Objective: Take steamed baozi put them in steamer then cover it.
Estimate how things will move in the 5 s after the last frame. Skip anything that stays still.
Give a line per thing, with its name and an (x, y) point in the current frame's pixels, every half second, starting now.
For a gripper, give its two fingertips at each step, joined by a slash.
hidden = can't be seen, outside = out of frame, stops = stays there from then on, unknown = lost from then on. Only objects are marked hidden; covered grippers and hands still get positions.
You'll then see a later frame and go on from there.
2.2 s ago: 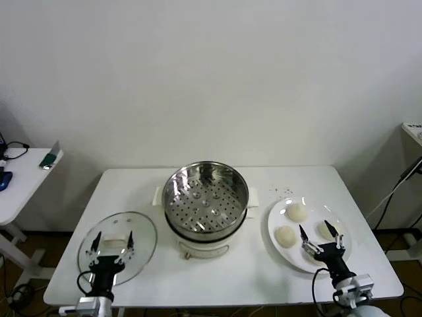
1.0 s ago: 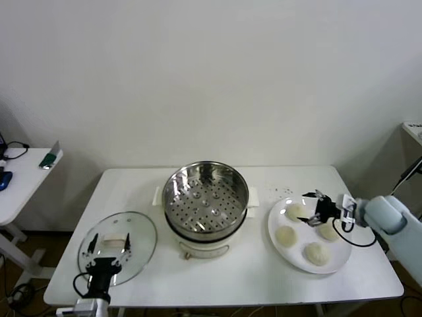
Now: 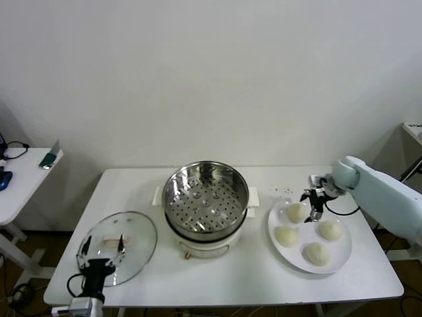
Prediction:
white baozi: (297, 212) (297, 212) (296, 211) (284, 204) (257, 189) (230, 174) (211, 173) (208, 184) stops
robot's right gripper: (301, 202)/(305, 223) (298, 203)/(303, 223) (297, 206)/(302, 223) (291, 192)/(297, 209) (262, 148)/(276, 162) (215, 153)/(234, 161) (200, 178)/(220, 179) (198, 186)/(221, 186) (201, 177)/(225, 179) (237, 162)/(257, 179) (283, 192)/(293, 215)

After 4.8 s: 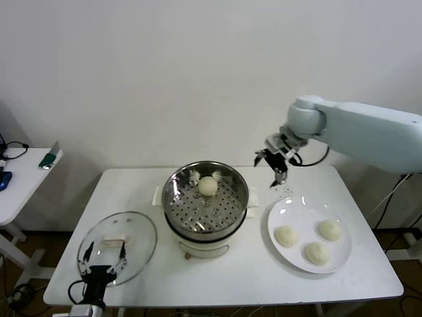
white baozi: (286, 236) (286, 236) (286, 236) (286, 236) (286, 216) (285, 197) (242, 170) (206, 174) (189, 197) (191, 205) (191, 205)
robot's left gripper: (92, 242)/(122, 241) (91, 244)/(122, 244) (89, 247)/(120, 246) (88, 248)/(119, 247) (88, 249)/(119, 247) (90, 250)/(121, 249) (96, 248)/(127, 247) (92, 250)/(124, 249) (90, 251)/(121, 250) (89, 249)/(120, 248) (91, 247)/(122, 246)
robot's right gripper: (268, 174)/(281, 197) (293, 212)/(302, 235) (290, 225)/(297, 248) (286, 228)/(292, 250) (289, 224)/(295, 242) (281, 181)/(286, 198) (239, 152)/(242, 170) (199, 171)/(202, 189) (191, 192)/(195, 210) (193, 192)/(198, 213) (227, 180)/(234, 202)

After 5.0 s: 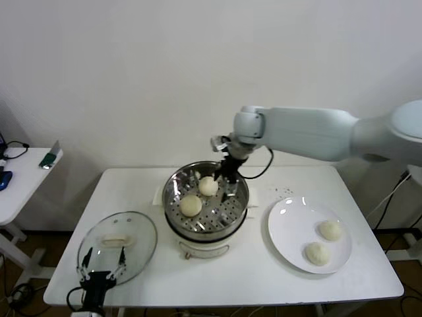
white baozi: (317, 254) (317, 254) (317, 254) (317, 254) (317, 252) (314, 244) (295, 208) (250, 184) (219, 194) (211, 210) (211, 216)
robot's right gripper: (227, 180)/(234, 202) (286, 200)/(296, 223) (320, 229)/(331, 254) (319, 239)/(330, 264) (314, 243)/(324, 265) (312, 237)/(321, 256) (288, 191)/(303, 205) (238, 167)/(258, 174) (205, 198)/(226, 199) (202, 218)/(223, 217) (199, 213)/(226, 213)

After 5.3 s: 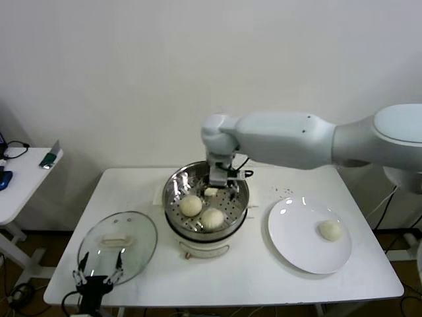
white baozi: (330, 230) (330, 230) (330, 230) (330, 230) (330, 228) (329, 227) (314, 201) (270, 160) (234, 167) (226, 189) (227, 197)
robot's right gripper: (210, 194)/(236, 199) (261, 173)/(279, 192) (315, 199)/(325, 222) (328, 216)/(336, 239) (329, 221)/(337, 243) (330, 221)/(337, 240) (315, 195)/(319, 214) (272, 147)/(274, 166) (227, 159)/(230, 177) (229, 181)/(233, 200) (229, 187)/(235, 206)

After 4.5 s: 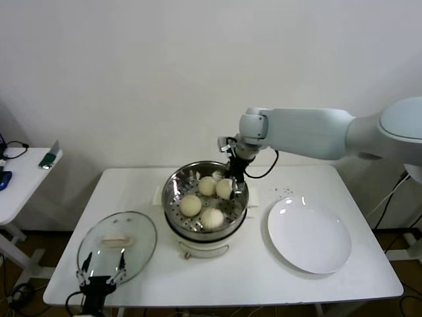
robot's left gripper: (91, 252)/(122, 251) (91, 251)/(122, 250) (93, 248)/(124, 247) (91, 245)/(122, 245) (89, 241)/(120, 240) (85, 231)/(116, 235) (90, 223)/(113, 237) (108, 225)/(117, 243) (112, 225)/(117, 242) (114, 217)/(118, 231) (116, 219)/(118, 224)
robot's right gripper: (229, 181)/(233, 200) (229, 187)/(235, 206) (230, 180)/(236, 201) (235, 157)/(238, 180) (246, 152)/(240, 175) (263, 153)/(248, 172) (292, 171)/(272, 182) (309, 190)/(287, 197) (314, 197)/(291, 204) (315, 201)/(292, 207) (312, 202)/(290, 209)

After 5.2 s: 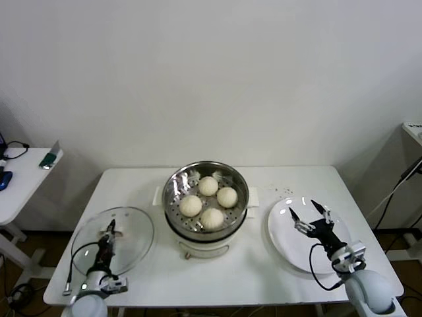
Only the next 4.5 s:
glass lid with white handle: (113, 242) (98, 233) (119, 216) (139, 199) (170, 197) (202, 195) (205, 195) stops
robot's left gripper: (115, 220)/(115, 221) (100, 210)/(101, 211) (92, 183)/(93, 185) (134, 173)/(135, 174) (180, 169)/(180, 171) (199, 169)/(200, 171) (204, 169)/(205, 170) (206, 171)/(207, 173) (207, 172)/(207, 174) (205, 169)/(205, 174)
robot's right gripper: (312, 202)/(289, 209) (313, 200)/(291, 208) (310, 198)/(288, 206) (303, 195)/(281, 204) (303, 195)/(282, 203) (305, 194)/(284, 203) (306, 195)/(284, 203) (307, 194)/(285, 203) stops

